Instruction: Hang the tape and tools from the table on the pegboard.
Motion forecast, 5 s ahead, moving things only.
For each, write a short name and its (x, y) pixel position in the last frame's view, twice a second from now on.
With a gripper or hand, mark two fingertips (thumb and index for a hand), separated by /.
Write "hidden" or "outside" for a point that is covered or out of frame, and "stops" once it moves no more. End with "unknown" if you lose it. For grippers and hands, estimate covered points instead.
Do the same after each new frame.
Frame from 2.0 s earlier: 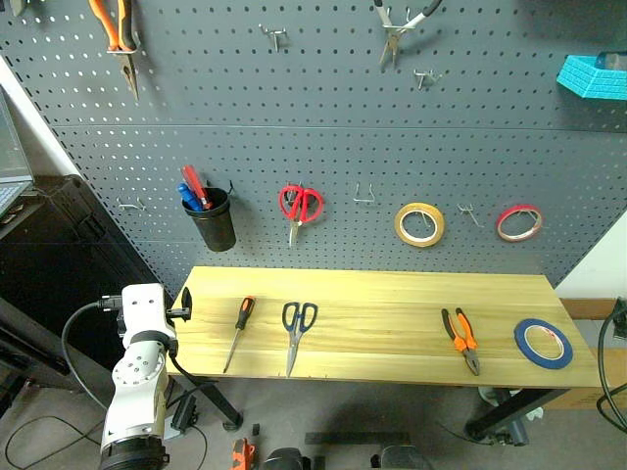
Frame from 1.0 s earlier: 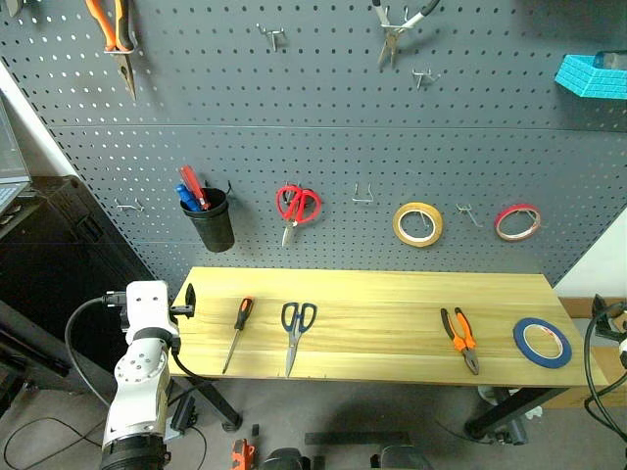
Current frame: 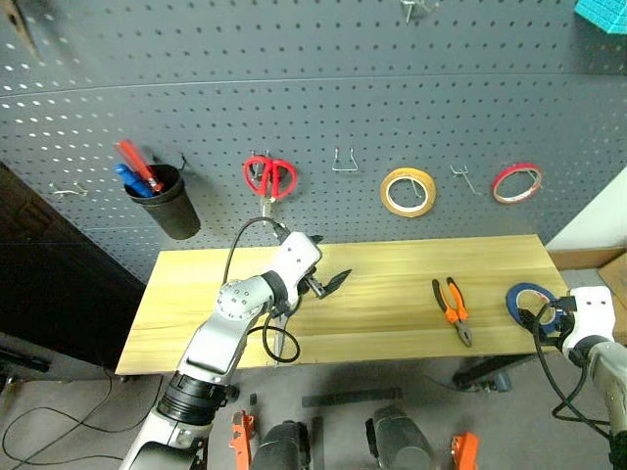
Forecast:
blue tape roll: (534, 307) (534, 286) (533, 287) (528, 279) (523, 226) (508, 162) (488, 155) (470, 160) (471, 160) (471, 164) (467, 161)
orange and black pliers: (454, 310) (454, 294) (456, 293) (456, 294) (458, 294) (458, 294) (456, 293) (452, 291) (454, 291) (453, 291) (432, 271)
blue-handled scissors: (281, 318) (275, 302) (275, 300) (275, 300) (276, 300) (275, 300) (274, 299) (272, 298) stops
black and orange screwdriver: (218, 317) (208, 305) (208, 301) (208, 300) (208, 299) (208, 299) stops
left gripper: (352, 269)/(323, 237) (391, 315)/(375, 268) (404, 317)/(388, 266) (403, 310)/(388, 258) (397, 287)/(379, 238) (396, 262)/(372, 216) (390, 253)/(365, 209) (367, 273)/(349, 228) (368, 288)/(354, 241) (366, 290)/(353, 243) (348, 271)/(327, 229)
right gripper: (519, 309)/(558, 299) (490, 295)/(524, 277) (502, 293)/(526, 281) (508, 289)/(519, 280) (493, 249)/(505, 242) (465, 192)/(482, 182) (457, 209)/(479, 199) (456, 282)/(493, 274) (438, 284)/(474, 277) (444, 291)/(463, 286) (422, 274)/(442, 270)
human hand: outside (25, 422)/(17, 454) (20, 393)/(47, 426) (10, 409)/(39, 443) outside outside outside outside outside outside outside

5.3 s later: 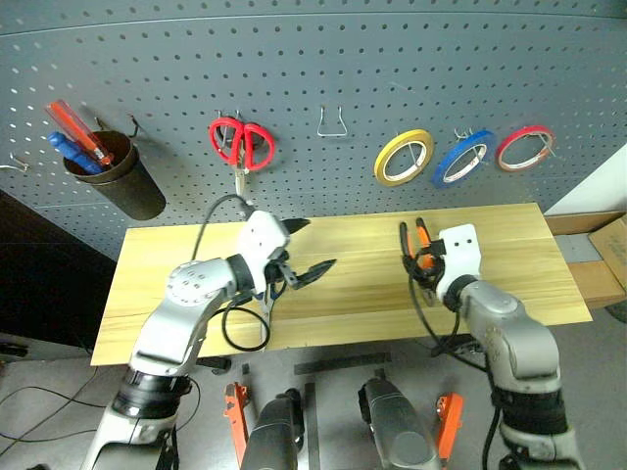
orange and black pliers: (419, 259) (360, 135) (326, 62) (328, 90) (332, 100) stops
blue-handled scissors: (267, 298) (271, 297) (271, 297) (269, 297) (269, 296) (270, 295) (270, 293) (270, 285) (269, 276) (270, 244) (259, 176)
left gripper: (337, 259)/(312, 221) (295, 232)/(256, 204) (288, 215)/(245, 189) (296, 209)/(252, 182) (294, 245)/(254, 223) (288, 290)/(254, 276) (284, 315)/(256, 306) (278, 303)/(258, 297) (272, 291)/(260, 287) (270, 258)/(264, 255) (266, 197)/(257, 193)
right gripper: (409, 264)/(429, 260) (344, 147)/(372, 149) (307, 75)/(338, 76) (309, 99)/(348, 82) (313, 168)/(347, 140) (314, 243)/(341, 207) (317, 292)/(338, 251) (336, 281)/(359, 241) (355, 270)/(380, 230) (372, 258)/(399, 216) (380, 243)/(408, 196)

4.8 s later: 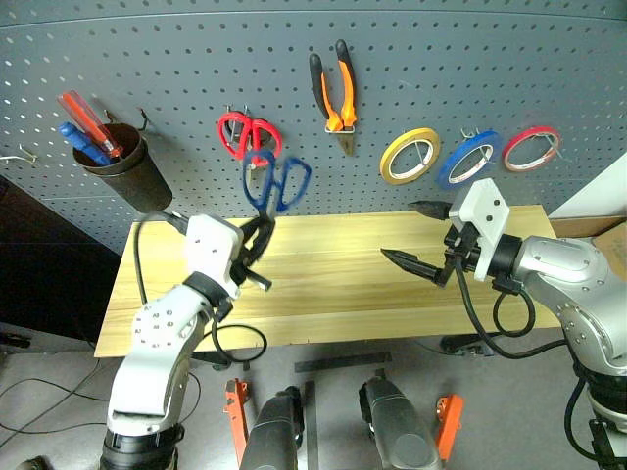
blue-handled scissors: (272, 203) (258, 175) (257, 174) (243, 155) (249, 173) (255, 166) (237, 164) (244, 163) (246, 164) (242, 163) (249, 162)
black and orange screwdriver: (204, 295) hidden hidden hidden hidden hidden hidden (202, 295) (200, 296) (206, 251) (165, 124)
left gripper: (273, 219)/(266, 215) (266, 198)/(257, 194) (266, 199)/(258, 195) (256, 180)/(246, 177) (260, 196)/(250, 193) (266, 209)/(250, 204) (237, 285)/(203, 277) (208, 293)/(182, 287) (211, 284)/(197, 281) (213, 240)/(203, 237) (174, 107)/(158, 104)
right gripper: (380, 250)/(408, 205) (379, 239)/(408, 193) (378, 233)/(407, 186) (378, 231)/(407, 186) (368, 209)/(398, 160) (364, 211)/(396, 165) (341, 243)/(376, 210) (296, 271)/(330, 246) (289, 294)/(316, 249) (295, 272)/(320, 219) (304, 246)/(324, 185)

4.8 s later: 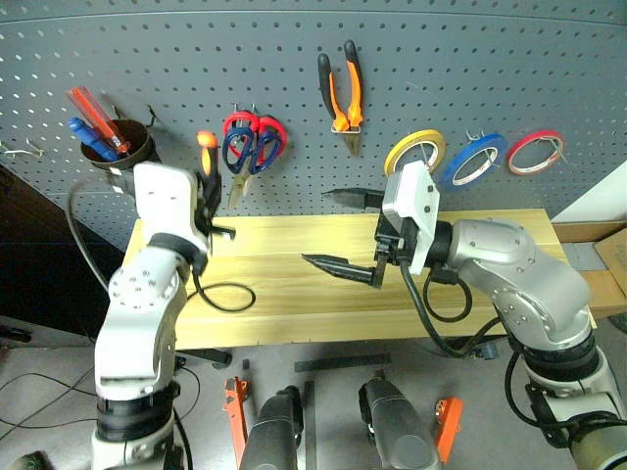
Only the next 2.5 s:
blue tape roll: (473, 163) (474, 163) (476, 164) (455, 174) (435, 184) (418, 195)
orange and black pliers: (344, 99) (344, 99) (345, 99) (331, 118) (317, 137) (307, 156)
blue-handled scissors: (246, 162) (255, 162) (262, 161) (254, 175) (246, 189) (240, 204)
black and orange screwdriver: (210, 184) (98, 34) (78, 67) (97, 104) (115, 141) (133, 174)
left gripper: (218, 174)/(204, 172) (110, 5)/(88, 2) (81, 42)/(61, 47) (164, 108)/(133, 104) (247, 174)/(205, 161) (303, 238)/(255, 218)
right gripper: (301, 256)/(321, 193) (310, 232)/(329, 172) (301, 185)/(327, 124) (333, 204)/(362, 150) (364, 223)/(397, 176) (386, 244)/(421, 209)

